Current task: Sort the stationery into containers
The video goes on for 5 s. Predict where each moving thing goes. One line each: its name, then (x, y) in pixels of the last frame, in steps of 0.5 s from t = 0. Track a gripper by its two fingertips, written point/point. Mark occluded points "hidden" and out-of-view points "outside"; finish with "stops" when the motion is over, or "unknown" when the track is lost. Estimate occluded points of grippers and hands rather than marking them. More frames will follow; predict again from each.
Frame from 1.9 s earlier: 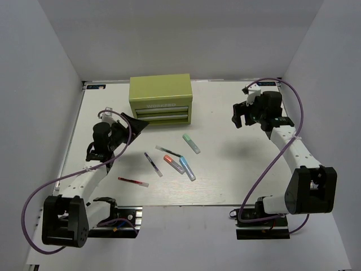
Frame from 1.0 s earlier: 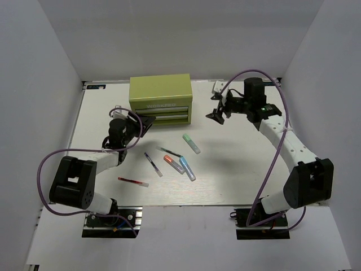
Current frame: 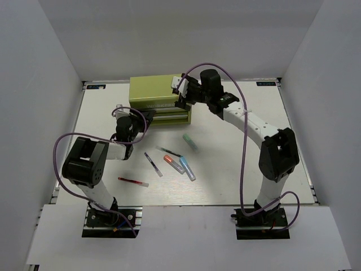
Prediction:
robot's left gripper: (152, 117)/(155, 111) (151, 114)/(153, 108) (153, 113)/(153, 108) (156, 111)/(155, 108) (157, 110)/(157, 108) (157, 117)/(157, 116) (158, 124)/(157, 122) (159, 143)/(161, 134) (163, 130)/(167, 126) (151, 138)/(161, 135) (144, 151)/(155, 146)
robot's right gripper: (175, 102)/(179, 84) (173, 98)/(178, 81) (173, 99)/(177, 83) (175, 102)/(178, 88) (175, 102)/(178, 88) (174, 101)/(178, 88) (174, 102)/(178, 87) (177, 104)/(182, 87) (197, 118)/(200, 107) (195, 150)/(200, 139) (192, 145)/(201, 137)

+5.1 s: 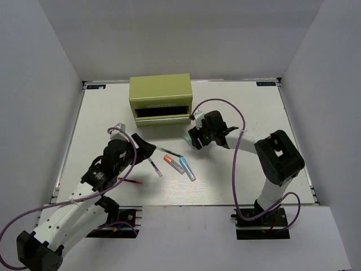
green highlighter: (191, 143) (191, 143) (190, 147) (182, 136) (169, 110) hidden hidden hidden hidden hidden hidden
orange highlighter: (174, 164) (174, 164) (174, 164) (174, 164) (174, 164) (174, 164) (174, 164) (174, 164) (174, 165) (175, 153) (172, 128)
robot's left gripper: (144, 151)/(155, 146) (145, 154)/(156, 148) (148, 158)/(159, 151) (153, 159)/(163, 152) (158, 160)/(168, 150) (161, 163)/(170, 152) (168, 165)/(177, 154) (170, 170)/(178, 163) (173, 168)/(178, 165) (175, 163)/(179, 160) (173, 128)/(176, 124)
robot's right gripper: (192, 144)/(201, 136) (190, 147)/(199, 140) (192, 148)/(195, 145) (190, 146)/(191, 141) (174, 110)/(175, 105) (172, 111)/(172, 104) (176, 111)/(177, 102) (193, 117)/(197, 109) (200, 120)/(204, 112) (201, 135)/(207, 123) (204, 138)/(207, 131)

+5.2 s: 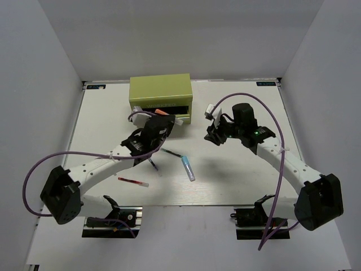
orange highlighter: (169, 117) (166, 110) (162, 106) hidden hidden hidden hidden hidden hidden hidden hidden
blue highlighter: (188, 168) (188, 168) (188, 168) (188, 168) (188, 168) (188, 168) (189, 168) (184, 153) (170, 125) hidden hidden
robot's left gripper: (171, 120)/(173, 116) (168, 112)/(169, 108) (164, 109)/(165, 103) (165, 113)/(167, 99) (156, 122)/(169, 110) (135, 163)/(149, 151) (132, 175)/(145, 161) (133, 186)/(144, 171) stops
robot's right gripper: (204, 137)/(207, 131) (207, 138)/(210, 131) (207, 139)/(211, 130) (205, 140)/(210, 131) (193, 157)/(197, 149) (183, 169)/(190, 159) (185, 170)/(187, 165) (179, 153)/(179, 148) (166, 119)/(166, 114) (164, 113)/(163, 107) (163, 110)/(163, 110)

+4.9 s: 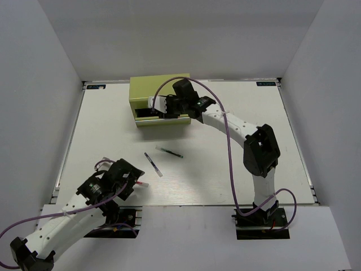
robot's left gripper: (133, 188)/(143, 173) (133, 188)/(143, 173) (134, 188)/(144, 172) (144, 167)/(150, 159) (156, 148)/(159, 144) (160, 130)/(164, 121) (159, 121)/(161, 113) (159, 120)/(161, 114) (157, 117)/(158, 112) (157, 116)/(158, 113) (157, 119)/(158, 116)
robot's right gripper: (164, 113)/(163, 104) (165, 125)/(165, 125) (166, 123)/(166, 123) (168, 111)/(168, 111) (174, 115)/(176, 100) (172, 98)/(176, 82) (174, 101)/(178, 88) stops

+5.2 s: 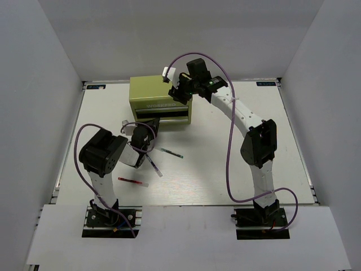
green pen: (169, 152) (169, 152) (169, 152) (169, 152) (169, 152) (169, 153) (168, 154) (166, 146) (164, 128) (165, 113) hidden
robot's left gripper: (157, 121)/(157, 118) (157, 130)/(158, 124) (157, 130)/(160, 121) (147, 146)/(147, 146) (131, 173)/(141, 159) (124, 185)/(134, 170) (125, 192)/(135, 177) (127, 194)/(137, 179) (131, 193)/(140, 179) (131, 191)/(141, 177) (134, 188)/(139, 181)
robot's right gripper: (174, 99)/(178, 89) (175, 101)/(179, 87) (184, 110)/(189, 95) (188, 148)/(188, 143) (171, 167)/(173, 158) (170, 159)/(172, 151) (169, 158)/(170, 152) (171, 156)/(171, 156) (168, 126)/(168, 126) (170, 118)/(170, 115) (170, 121)/(171, 115)

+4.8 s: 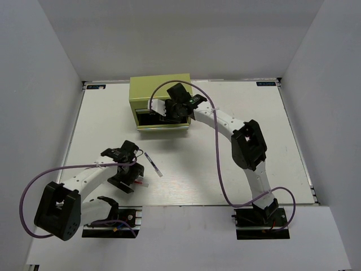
red pen: (133, 182) (133, 182) (140, 150) (152, 124) (157, 118) hidden hidden hidden hidden hidden hidden
purple pen: (153, 164) (153, 164) (153, 164) (153, 164) (153, 164) (153, 164) (153, 164) (153, 164) (154, 164) (154, 163) (167, 143)
robot's left gripper: (132, 190)/(141, 177) (136, 185)/(137, 183) (141, 153)/(142, 151) (156, 122)/(157, 121) (163, 120)/(163, 118) (165, 123)/(167, 111) (161, 127)/(162, 123) (134, 158)/(141, 146) (122, 172)/(129, 159) (121, 174)/(128, 161) (126, 173)/(133, 161)
robot's right gripper: (169, 121)/(170, 115) (170, 121)/(171, 114) (178, 137)/(181, 122) (186, 129)/(187, 128) (193, 127)/(194, 125) (193, 133)/(198, 122) (186, 138)/(186, 136) (164, 164)/(166, 156) (151, 168)/(155, 160) (153, 163)/(154, 162) (170, 153)/(170, 153)

